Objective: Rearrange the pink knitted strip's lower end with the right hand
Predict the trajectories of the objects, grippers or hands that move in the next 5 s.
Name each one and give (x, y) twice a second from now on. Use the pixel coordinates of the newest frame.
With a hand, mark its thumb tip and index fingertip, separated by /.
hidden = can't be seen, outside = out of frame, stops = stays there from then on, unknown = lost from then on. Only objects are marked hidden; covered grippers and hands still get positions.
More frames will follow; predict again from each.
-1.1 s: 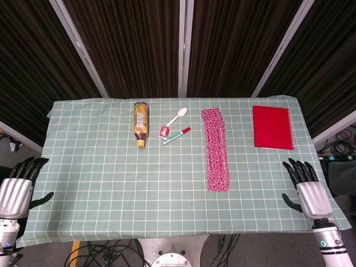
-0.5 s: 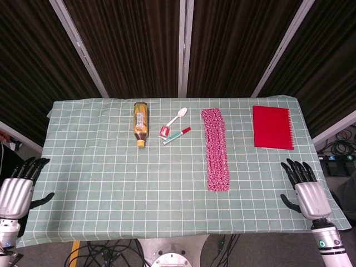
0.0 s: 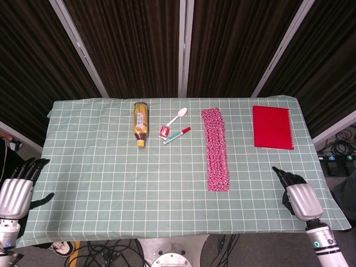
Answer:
pink patterned playing card: (219, 185) (219, 185) (219, 185) (219, 185) (222, 185) (237, 186) (250, 188) stops
pink patterned playing card: (219, 182) (219, 182) (219, 182) (219, 182) (220, 182) (222, 181) (222, 181) (222, 181) (222, 181) (219, 181) (211, 181)
left robot hand: (54, 194)/(50, 160) (51, 195)/(46, 161) (47, 195)/(41, 161) (44, 195)/(38, 161) (46, 195)/(39, 161) (46, 195)/(40, 161) (47, 195)/(42, 162) (47, 195)/(42, 161) (45, 194)/(37, 161) (43, 194)/(36, 160) (41, 195)/(34, 161)
right robot hand: (283, 201)/(273, 167) (261, 214)/(245, 184) (245, 211)/(229, 187) (233, 207)/(217, 185) (238, 209)/(223, 186) (250, 211)/(237, 187) (261, 211)/(250, 187) (255, 206)/(242, 180) (243, 203)/(230, 179) (236, 204)/(223, 181) (229, 205)/(215, 182)
human hand: (11, 140)/(12, 138) (6, 171)/(9, 168) (2, 169)/(6, 165) (8, 156)/(12, 152) (11, 162)/(14, 156) (8, 165)/(13, 160) (13, 156)/(15, 152) (11, 160)/(15, 154) (10, 164)/(14, 158) (11, 163)/(15, 158) (10, 160)/(13, 154)

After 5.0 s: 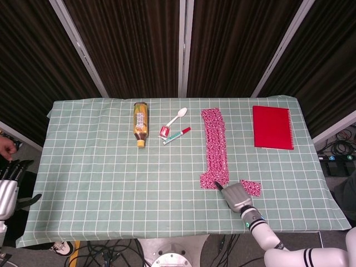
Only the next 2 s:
pink patterned playing card: (211, 181) (202, 185) (191, 188) (183, 194) (182, 195)
left robot hand: (41, 195)/(34, 161) (38, 195)/(31, 161) (32, 194)/(24, 160) (31, 194)/(20, 159) (33, 193)/(23, 158)
right robot hand: (229, 205)/(215, 182) (219, 207)/(205, 186) (209, 209)/(195, 189) (202, 212)/(187, 194) (210, 202)/(192, 177)

